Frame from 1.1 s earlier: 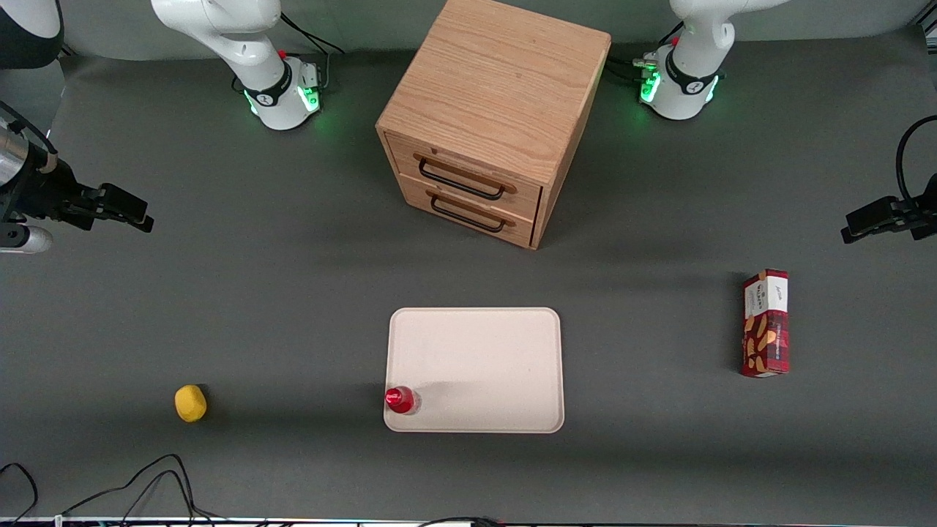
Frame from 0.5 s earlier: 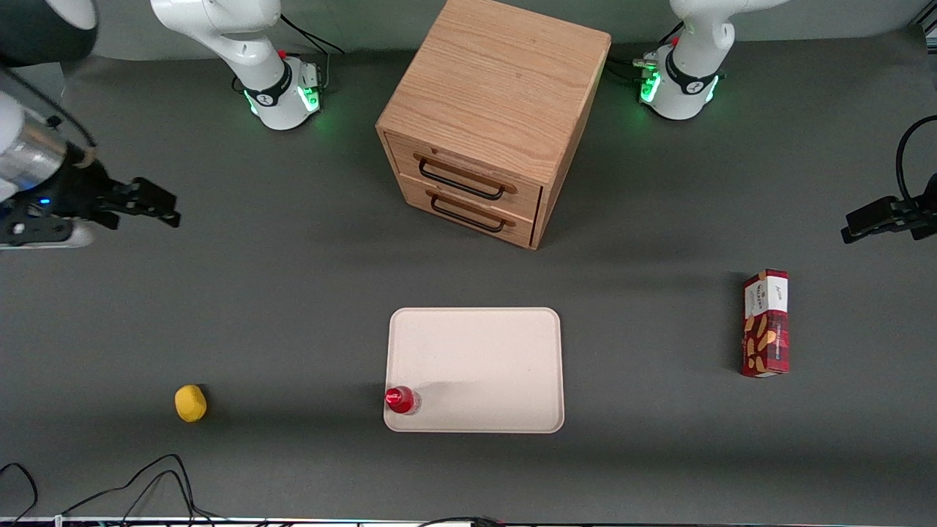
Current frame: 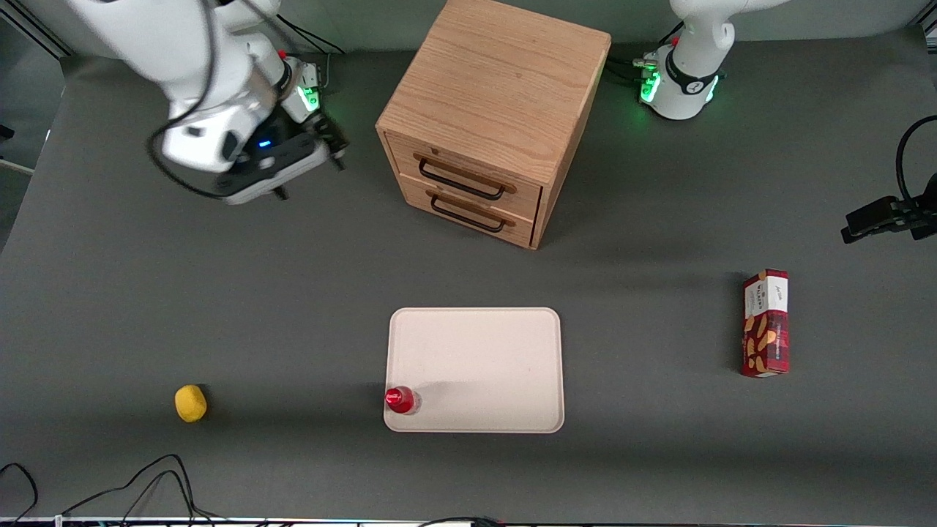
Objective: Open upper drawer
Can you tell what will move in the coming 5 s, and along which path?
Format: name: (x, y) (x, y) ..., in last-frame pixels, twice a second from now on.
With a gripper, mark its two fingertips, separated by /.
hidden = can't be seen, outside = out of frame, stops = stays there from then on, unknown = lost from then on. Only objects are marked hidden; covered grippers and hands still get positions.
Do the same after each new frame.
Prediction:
wooden upper drawer with black handle: (485, 123) (485, 123) (485, 123) (485, 123) (485, 123) (485, 123) (482, 128) (474, 146) (469, 160) (464, 172) (459, 183)
gripper: (286, 194)/(339, 167) (370, 184)/(404, 141) (411, 194)/(435, 149) (432, 222)/(451, 178) (444, 222)/(461, 179) (447, 227)/(463, 185) (443, 235)/(459, 193) (427, 255)/(446, 214) (418, 271)/(439, 230) (403, 284)/(426, 244) (388, 297)/(414, 257)

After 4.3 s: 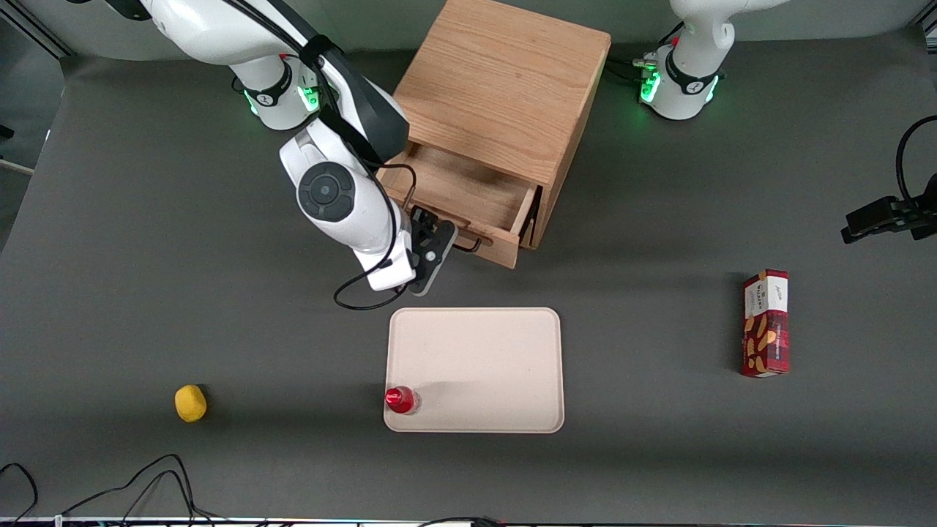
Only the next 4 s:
wooden upper drawer with black handle: (466, 168) (461, 179) (456, 190) (452, 201) (448, 210) (441, 223) (438, 229) stops
gripper: (410, 278)/(432, 238) (393, 293)/(417, 253) (385, 303)/(411, 263) (385, 312)/(412, 272) (378, 321)/(406, 280) (369, 337)/(397, 295) (365, 346)/(393, 304) (364, 349)/(392, 306) (371, 341)/(398, 298)

